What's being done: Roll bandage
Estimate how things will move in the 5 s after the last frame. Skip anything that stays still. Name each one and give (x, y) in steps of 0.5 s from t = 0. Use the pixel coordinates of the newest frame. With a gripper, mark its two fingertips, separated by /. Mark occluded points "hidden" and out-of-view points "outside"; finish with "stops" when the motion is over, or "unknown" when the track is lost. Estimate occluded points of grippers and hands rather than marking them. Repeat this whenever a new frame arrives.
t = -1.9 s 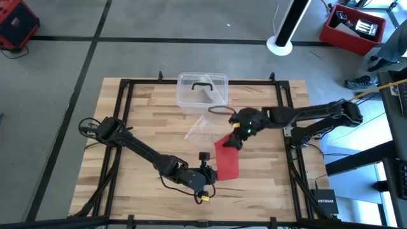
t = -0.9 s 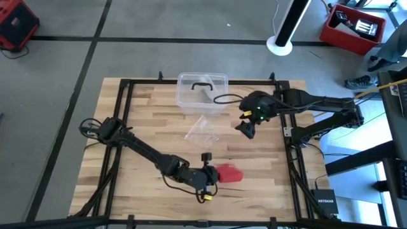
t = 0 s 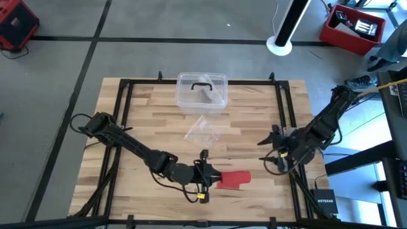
red bandage: (233, 179) (238, 179) (240, 178) (240, 178) (240, 178) (239, 180) (240, 178) (239, 179) (240, 178) (237, 176) (237, 170)
robot's left gripper: (227, 176)/(227, 177) (228, 178)/(228, 178) (230, 177)/(230, 177) (229, 177)/(229, 177) (229, 177)/(229, 178) (229, 179)/(229, 180) (229, 177)/(229, 178) (229, 177)/(229, 178) (230, 176)/(230, 177) (225, 195)/(225, 196) (226, 176)/(226, 177)
robot's right gripper: (260, 159)/(258, 145) (253, 175)/(249, 161) (249, 170)/(246, 156) (247, 170)/(245, 156) (240, 175)/(238, 162) (241, 169)/(240, 162) (246, 177)/(243, 170) (255, 179)/(248, 167) (239, 174)/(237, 165) (238, 153)/(238, 153) (237, 154)/(237, 154)

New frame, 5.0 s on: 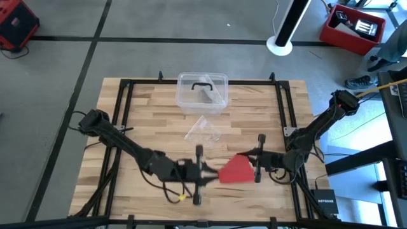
red bandage: (237, 170) (237, 162) (237, 154) (236, 153) (236, 153) (236, 153) (236, 154) (237, 157) (238, 158) (239, 160) (242, 166)
robot's left gripper: (226, 176)/(226, 177) (226, 151)/(226, 152) (227, 151)/(227, 152) (227, 153)/(227, 153) (227, 153)/(227, 153) (227, 153)/(227, 153) (227, 153)/(227, 154) (228, 156)/(228, 157) (228, 156)/(228, 156) (227, 151)/(227, 152) (230, 146)/(230, 147)
robot's right gripper: (237, 154)/(237, 154) (236, 161)/(236, 160) (236, 162)/(236, 159) (236, 160)/(237, 151) (237, 160)/(238, 151) (236, 159)/(236, 150) (238, 166)/(237, 154) (240, 163)/(239, 154) (237, 167)/(236, 162) (244, 178)/(244, 178) (253, 200)/(253, 200)

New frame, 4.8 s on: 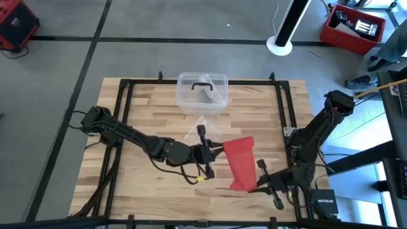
red bandage: (241, 163) (245, 170) (244, 172) (240, 172) (237, 172) (236, 170) (235, 168) (237, 166) (238, 165) (238, 163) (239, 161)
robot's left gripper: (228, 145)/(229, 146) (231, 152)/(231, 153) (230, 170)/(230, 171) (227, 188)/(227, 188) (229, 168)/(229, 169) (230, 162)/(230, 162) (229, 172)/(229, 173) (228, 177)/(228, 178) (229, 163)/(229, 164) stops
robot's right gripper: (249, 193)/(249, 193) (256, 201)/(256, 201) (242, 162)/(242, 162) (235, 143)/(235, 143) (235, 162)/(235, 162) (235, 161)/(234, 155) (233, 157)/(231, 145) (243, 151)/(241, 139) (245, 166)/(243, 153) (242, 166)/(240, 153) (236, 160)/(236, 160)

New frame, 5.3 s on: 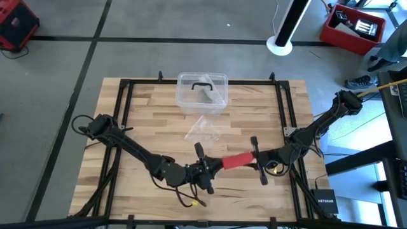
red bandage: (238, 160) (238, 162) (238, 166) (237, 164) (235, 160) (234, 163) (230, 167) stops
robot's left gripper: (228, 159)/(228, 160) (227, 155)/(227, 156) (229, 161)/(229, 161) (230, 165)/(230, 165) (229, 163)/(229, 164) (230, 166)/(231, 167) (227, 171)/(227, 171) (225, 169)/(226, 172) (225, 164)/(227, 170) (221, 152)/(224, 156) (220, 154)/(223, 158)
robot's right gripper: (237, 165)/(237, 164) (243, 176)/(243, 176) (244, 177)/(243, 176) (244, 177)/(241, 168) (234, 163)/(234, 154) (231, 159)/(232, 152) (228, 166)/(230, 159) stops

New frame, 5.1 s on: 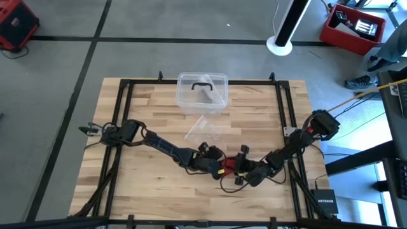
clear plastic bag: (202, 132) (202, 132) (202, 132) (202, 132) (202, 132) (202, 132) (202, 132) (201, 145) (200, 157) (201, 158) (205, 153)
robot's left gripper: (220, 155)/(223, 159) (221, 155)/(223, 160) (220, 157)/(223, 162) (226, 160)/(228, 165) (224, 161)/(227, 166) (218, 154)/(220, 160) (201, 137)/(203, 143) (200, 164)/(201, 169) (182, 160)/(185, 165) (179, 160)/(183, 166) (178, 160)/(181, 166)
robot's right gripper: (226, 167)/(228, 160) (226, 168)/(227, 160) (236, 173)/(236, 165) (235, 165)/(236, 157) (232, 162)/(234, 155) (233, 165)/(234, 158) (232, 163)/(234, 156) (226, 150)/(229, 144) (212, 171)/(211, 163) (208, 171)/(205, 165) (207, 165)/(207, 165)

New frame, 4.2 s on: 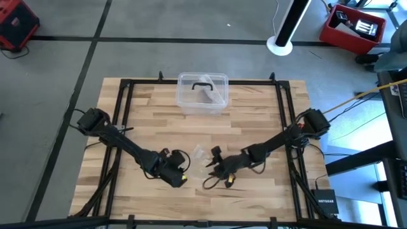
clear plastic bag: (199, 162) (203, 156) (207, 151) (212, 144) (218, 138) (217, 141) (213, 143) (209, 146) stops
robot's left gripper: (180, 164)/(183, 168) (178, 160)/(182, 165) (178, 159)/(181, 166) (186, 143)/(188, 150) (200, 135)/(202, 142) (204, 134)/(206, 140) (198, 141)/(198, 141) (192, 134)/(192, 134) (198, 139)/(198, 139) (199, 142)/(199, 142) (201, 139)/(203, 145)
robot's right gripper: (209, 174)/(206, 167) (207, 165)/(206, 163) (208, 163)/(208, 163) (225, 140)/(225, 140) (234, 135)/(234, 135) (230, 138)/(230, 138) (236, 138)/(235, 134) (235, 134)/(234, 125) (206, 142)/(207, 134) (205, 142)/(205, 142) (211, 140)/(211, 140)

